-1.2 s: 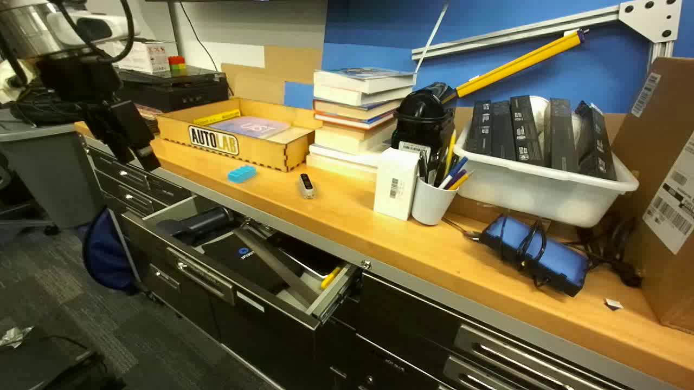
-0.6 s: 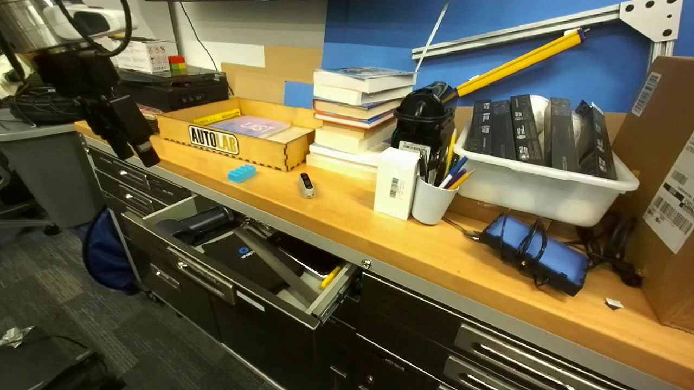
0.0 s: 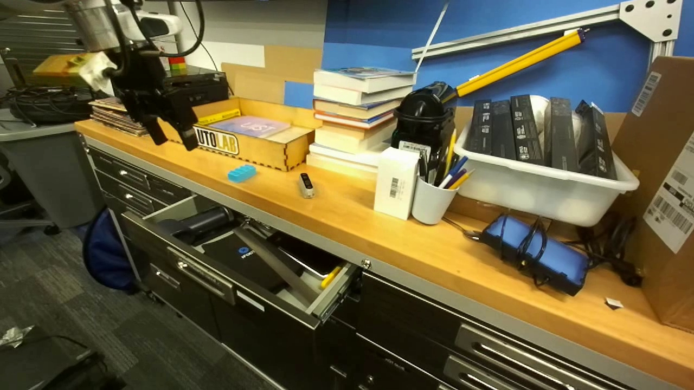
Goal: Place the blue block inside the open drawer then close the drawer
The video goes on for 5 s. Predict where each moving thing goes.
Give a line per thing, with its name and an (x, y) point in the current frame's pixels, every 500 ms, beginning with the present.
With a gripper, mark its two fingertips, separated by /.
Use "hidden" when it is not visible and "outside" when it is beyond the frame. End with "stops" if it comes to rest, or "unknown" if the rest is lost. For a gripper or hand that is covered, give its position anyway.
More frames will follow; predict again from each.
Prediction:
blue block: (242, 173) (242, 173) (242, 173) (240, 174) (230, 176) (216, 205) (202, 237) (220, 247) stops
gripper: (193, 148)/(164, 144) (233, 153)/(203, 150) (252, 163)/(223, 160) (251, 177)/(229, 173) (240, 180)/(229, 177) (204, 212)/(194, 208) (206, 243)/(200, 236) (207, 251)/(196, 233) (167, 258)/(157, 234) (166, 276)/(145, 256) (187, 280)/(161, 263)

